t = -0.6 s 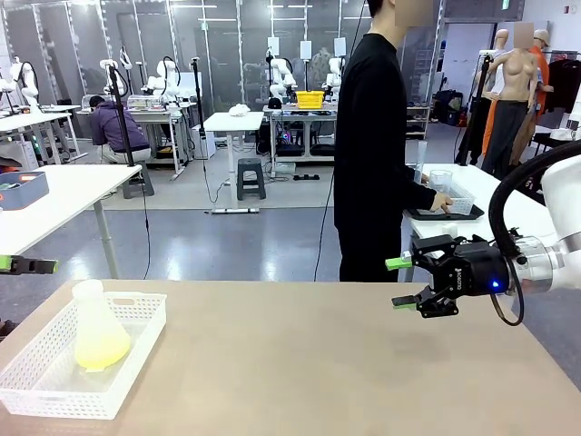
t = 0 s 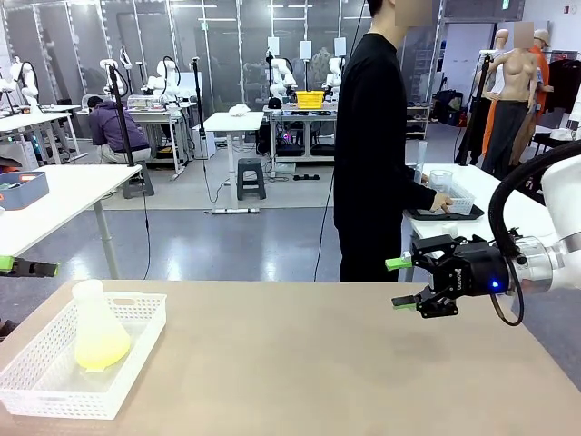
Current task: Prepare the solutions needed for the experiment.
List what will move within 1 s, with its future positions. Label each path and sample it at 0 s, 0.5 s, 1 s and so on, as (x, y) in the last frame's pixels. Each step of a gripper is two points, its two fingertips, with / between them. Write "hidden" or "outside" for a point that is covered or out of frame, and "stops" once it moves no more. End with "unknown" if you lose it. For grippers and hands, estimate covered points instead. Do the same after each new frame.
robot's left gripper: (14, 265)/(57, 269) (30, 259)/(58, 288) (41, 244)/(71, 282)

